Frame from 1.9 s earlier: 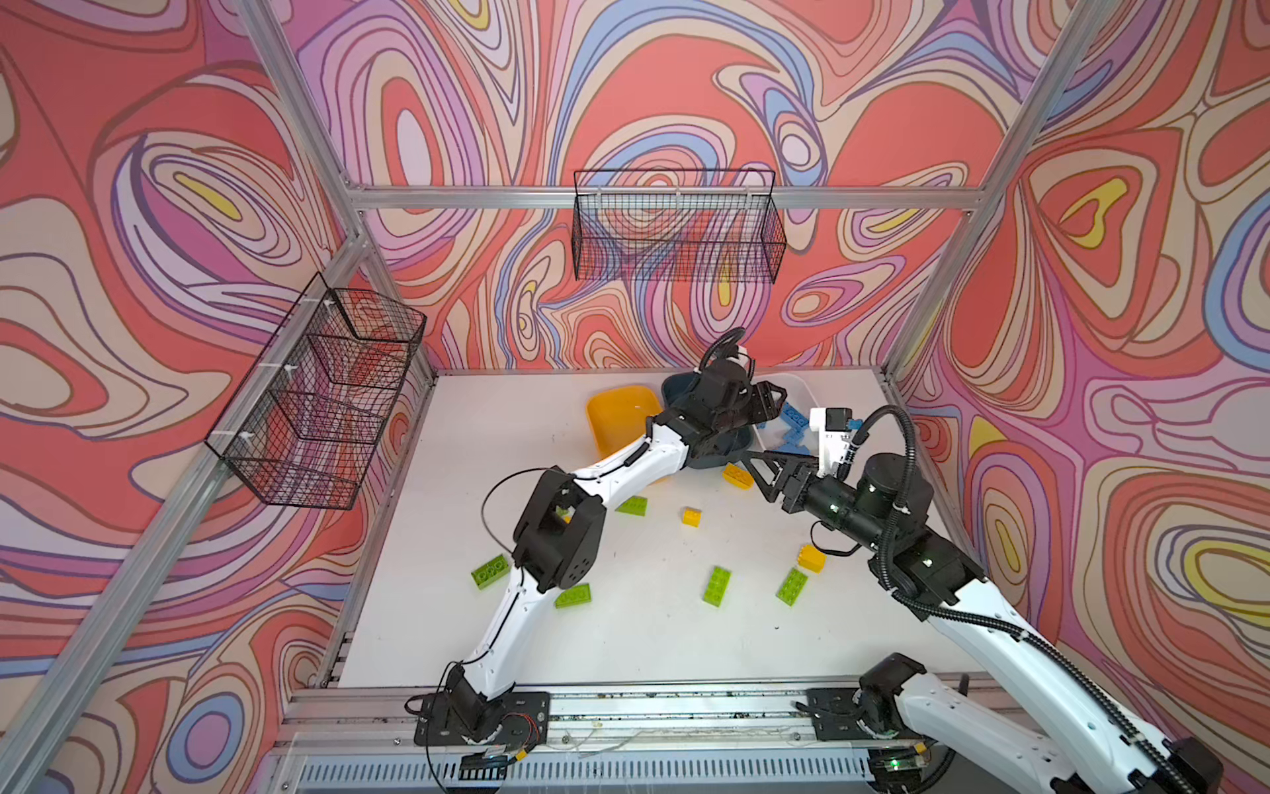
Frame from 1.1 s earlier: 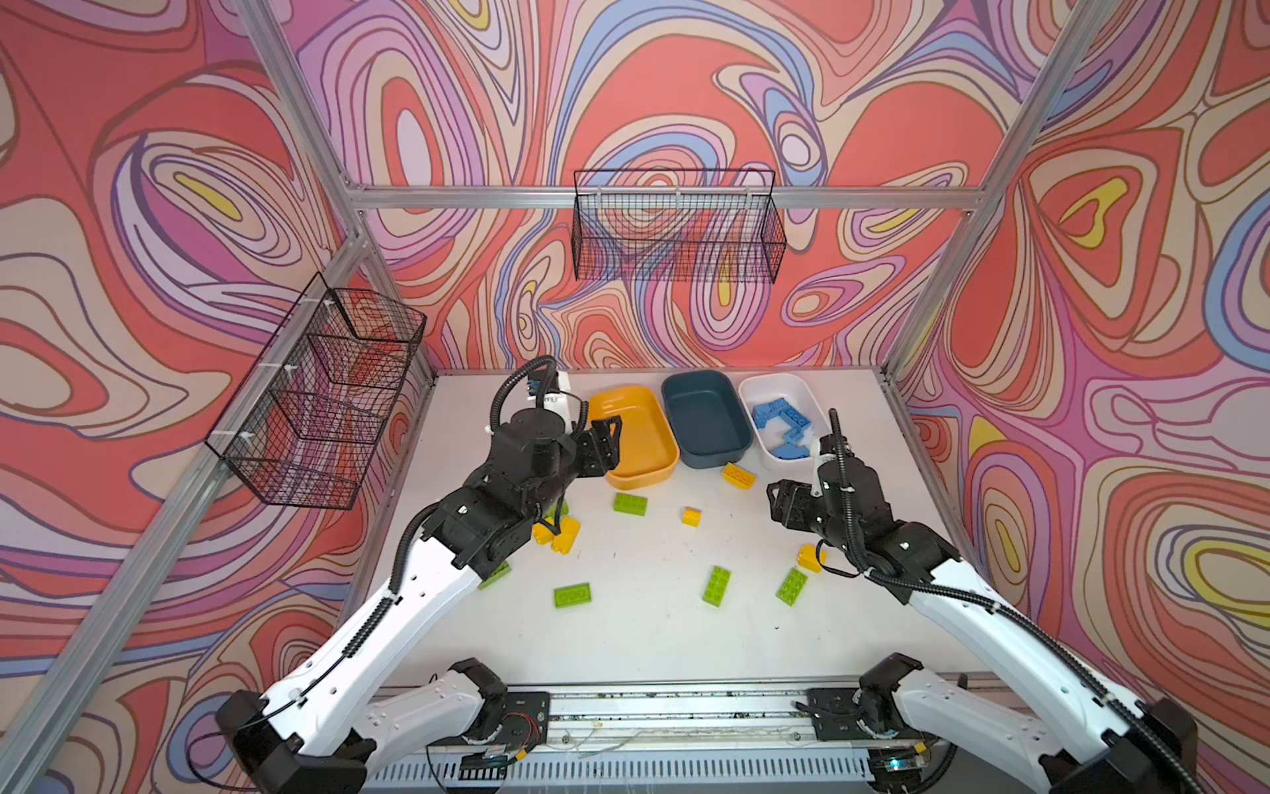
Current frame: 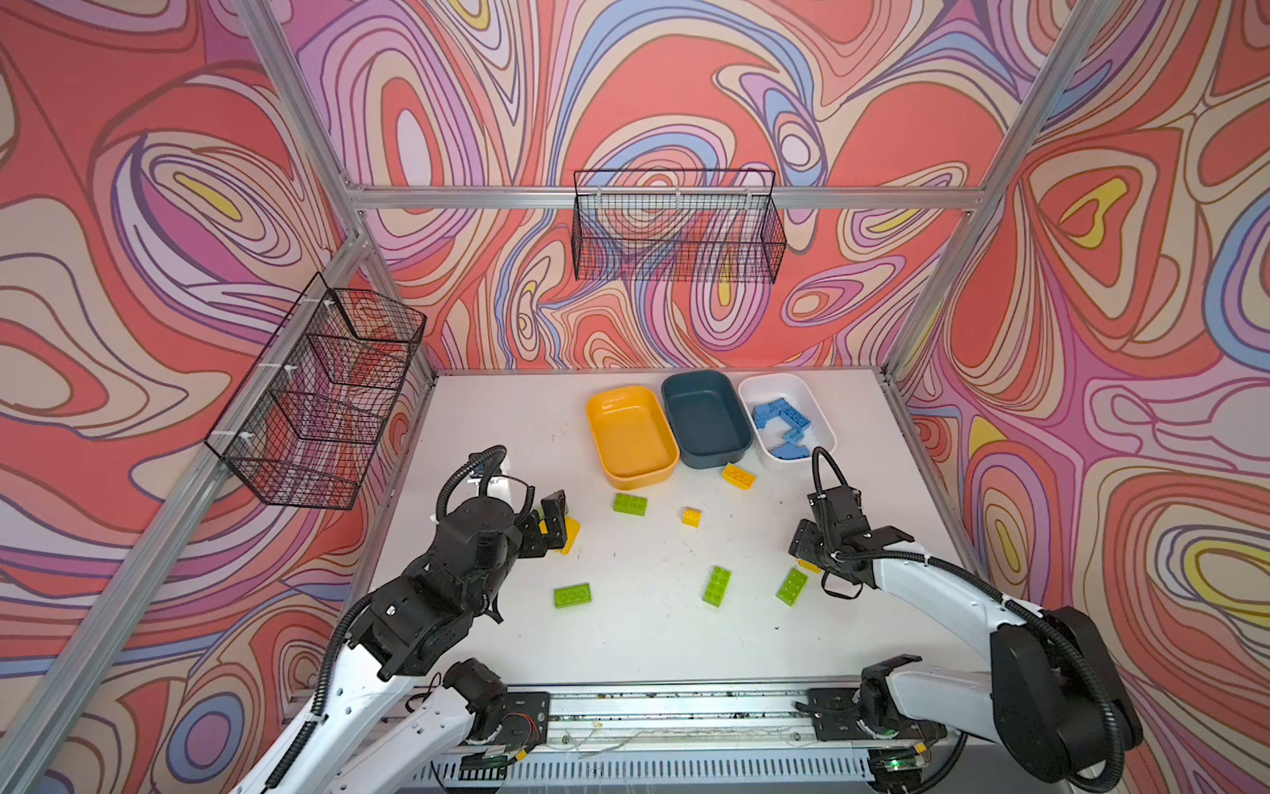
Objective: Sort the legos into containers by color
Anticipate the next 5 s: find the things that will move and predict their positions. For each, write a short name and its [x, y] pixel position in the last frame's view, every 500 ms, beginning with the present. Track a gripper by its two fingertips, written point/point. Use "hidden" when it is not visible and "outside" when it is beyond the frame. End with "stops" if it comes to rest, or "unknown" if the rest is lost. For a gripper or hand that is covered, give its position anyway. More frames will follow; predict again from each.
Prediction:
yellow square brick: [812, 558] hidden hidden hidden hidden hidden [702, 433] stops
left gripper: [562, 494]/[563, 544] [559, 496]/[561, 546] [556, 498]/[558, 548] [556, 497]/[559, 545] [559, 497]/[563, 544] [564, 499]/[568, 544] [567, 500]/[571, 544] [575, 518]/[577, 558] [581, 540]/[583, 574] [585, 545]/[584, 570] [580, 543]/[571, 560]
right gripper: [800, 534]/[796, 558] [799, 538]/[794, 558] [794, 538]/[790, 560] [770, 478]/[768, 500] [741, 422]/[741, 443] [719, 397]/[720, 418] [703, 391]/[705, 413] [707, 395]/[710, 420] [721, 426]/[729, 455] [727, 461]/[742, 493] [725, 462]/[740, 493]

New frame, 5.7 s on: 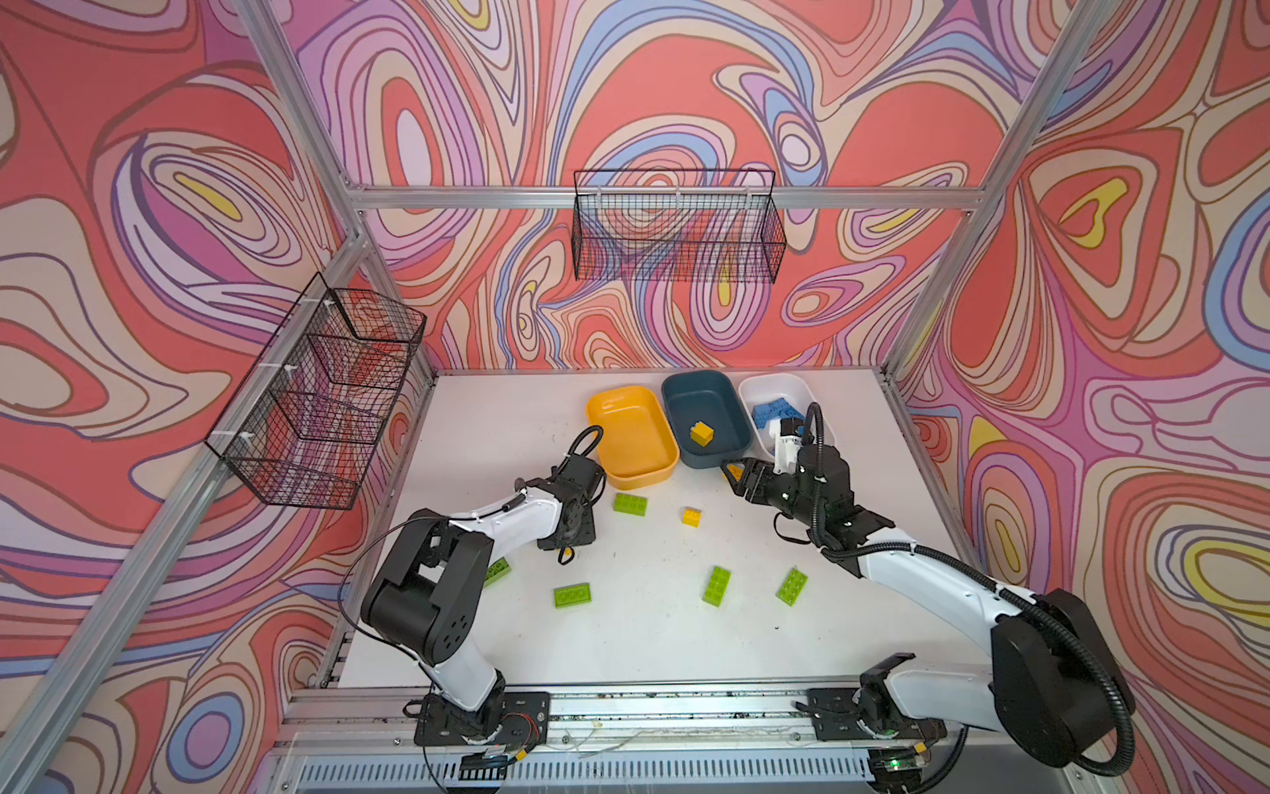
left gripper: [574, 540]/[554, 546] [574, 544]/[555, 549] [582, 537]/[565, 542] [599, 520]/[581, 528] [653, 464]/[635, 472] [708, 429]/[693, 437] [718, 425]/[703, 432] [726, 423]/[704, 432] [696, 410]/[683, 434] [626, 436]/[622, 477] [562, 483]/[558, 534]
right gripper: [722, 463]/[738, 494] [722, 463]/[738, 494] [722, 464]/[738, 496] [722, 466]/[738, 498] [730, 488]/[748, 518] [736, 498]/[752, 528] [735, 500]/[752, 531] [732, 501]/[749, 531] [711, 506]/[721, 534] [688, 508]/[690, 535] [673, 509]/[672, 533]

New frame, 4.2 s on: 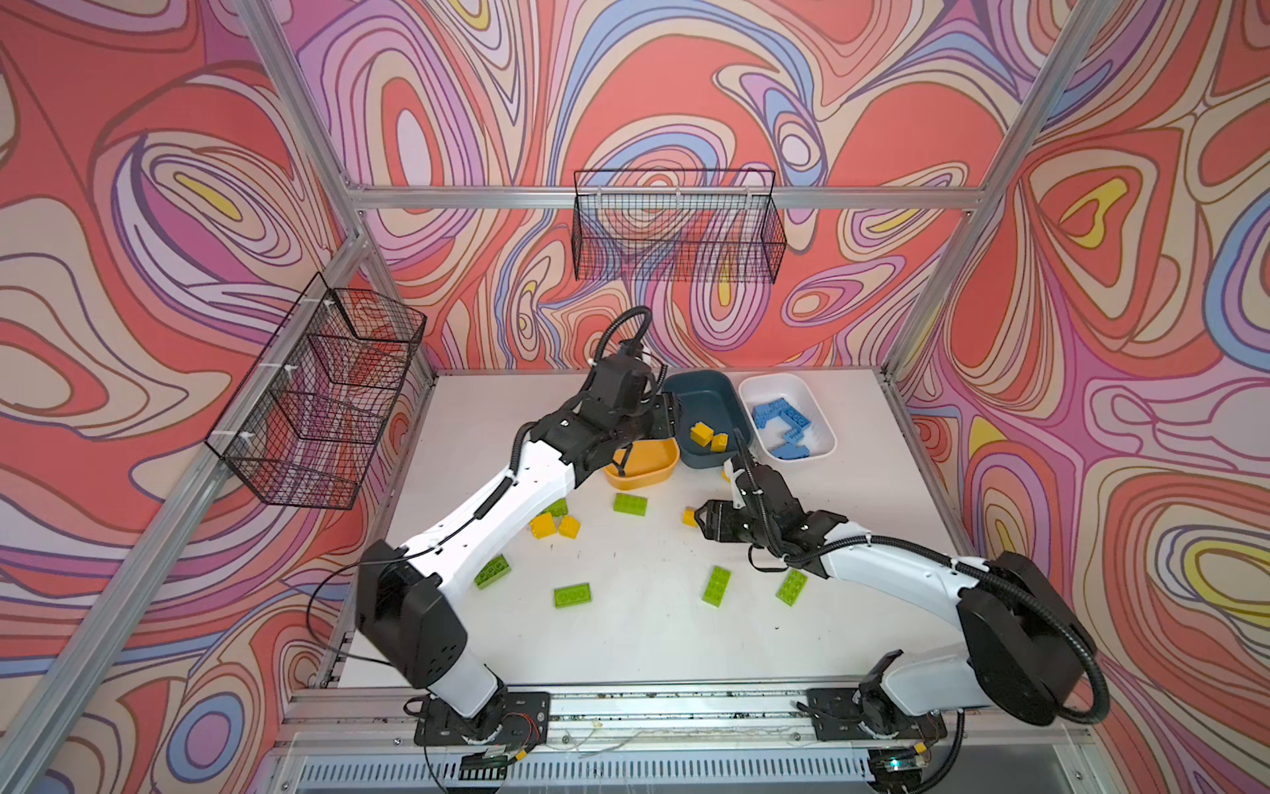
small yellow brick: [690, 516] hidden hidden hidden hidden hidden hidden hidden [701, 450] stops
left gripper: [675, 401]/[671, 435] [594, 459]/[590, 505] [553, 489]/[549, 543] [537, 499]/[535, 554] [542, 510]/[541, 562] [559, 534]/[560, 576] [570, 550]/[572, 585] [574, 554]/[575, 588] [574, 551]/[576, 585] [577, 540]/[578, 570] [586, 534]/[566, 553]
right gripper: [698, 508]/[704, 536] [681, 508]/[681, 534] [671, 509]/[670, 533] [666, 513]/[666, 532] [675, 492]/[675, 512] [700, 437]/[700, 457] [710, 408]/[710, 428] [707, 401]/[709, 424] [705, 404]/[710, 430] [713, 423]/[725, 452] [724, 466]/[739, 499]

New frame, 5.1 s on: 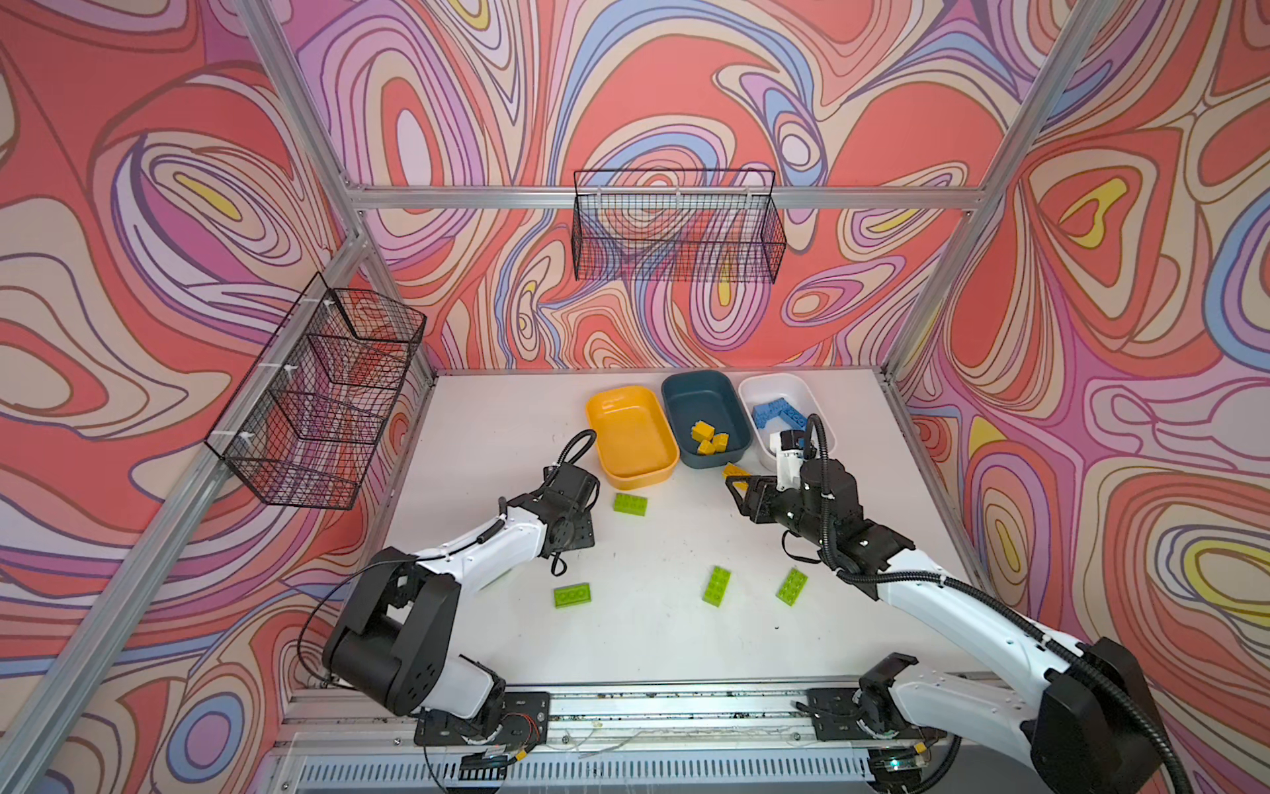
left gripper: [589, 534]/[562, 550] [589, 529]/[558, 539] [586, 527]/[560, 535] [582, 532]/[562, 538] [586, 531]/[568, 537] [606, 506]/[589, 514] [654, 450]/[638, 458] [703, 423]/[687, 431] [720, 417]/[701, 426] [715, 405]/[698, 421] [684, 408]/[678, 434]

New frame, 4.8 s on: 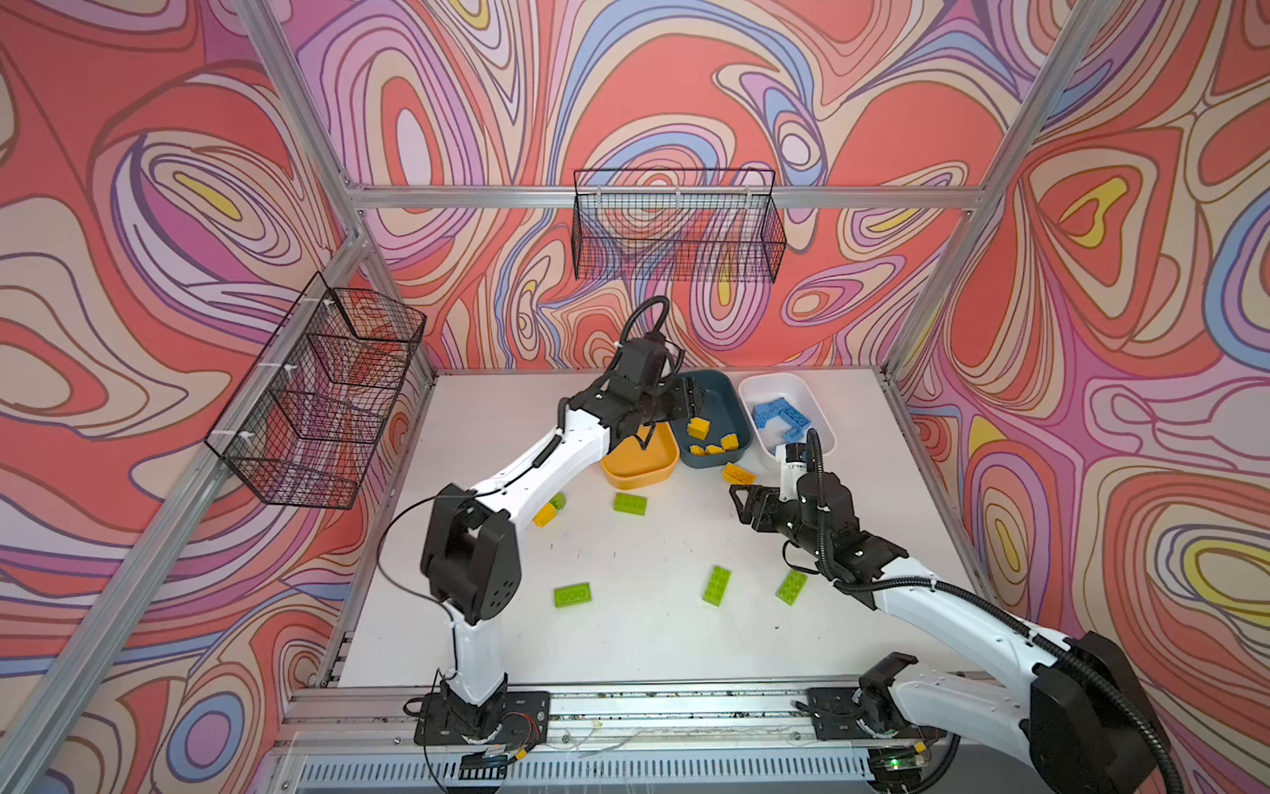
long yellow brick: [738, 476] hidden hidden hidden hidden hidden hidden [700, 441] [691, 416] [688, 426] [685, 435]
left gripper: [701, 391]/[695, 415] [659, 433]/[653, 464] [618, 475]/[611, 513] [585, 508]/[577, 552] [582, 510]/[575, 554] [568, 520]/[561, 565] [564, 530]/[559, 575] [567, 540]/[564, 582] [569, 549]/[568, 590] [569, 544]/[569, 582] [562, 519]/[562, 555]
right gripper: [730, 488]/[742, 520] [727, 479]/[737, 508] [723, 470]/[731, 496] [720, 464]/[726, 488] [716, 470]/[723, 493] [713, 476]/[718, 498] [710, 472]/[714, 494] [700, 445]/[704, 466] [692, 416]/[696, 435] [693, 409]/[696, 432] [703, 430]/[712, 457]

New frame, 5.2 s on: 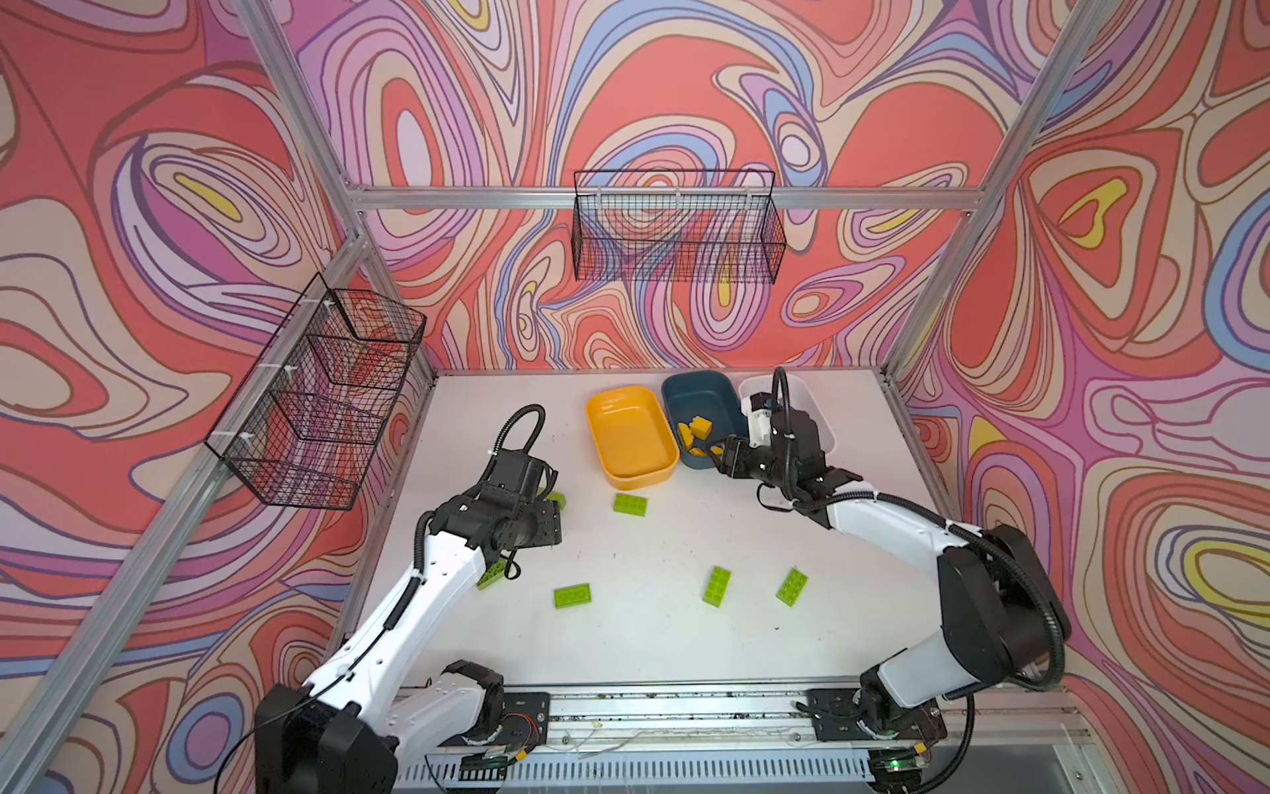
yellow square brick: hidden hidden hidden [540, 514] [540, 514] hidden hidden hidden hidden [710, 435] [710, 435]
left gripper: [558, 508]/[558, 542] [560, 530]/[524, 534] [557, 520]/[525, 522] [555, 512]/[527, 512] [557, 505]/[533, 507] [585, 473]/[563, 477] [658, 432]/[639, 437] [702, 423]/[684, 431] [711, 411]/[697, 425] [702, 391]/[693, 417] [642, 441]/[635, 478]
right gripper: [710, 445]/[722, 472] [702, 474]/[722, 506] [701, 473]/[722, 506] [701, 473]/[722, 507] [700, 475]/[720, 508] [699, 478]/[723, 510] [710, 488]/[735, 522] [721, 507]/[747, 540] [722, 524]/[743, 557] [717, 544]/[732, 576] [715, 569]/[719, 600]

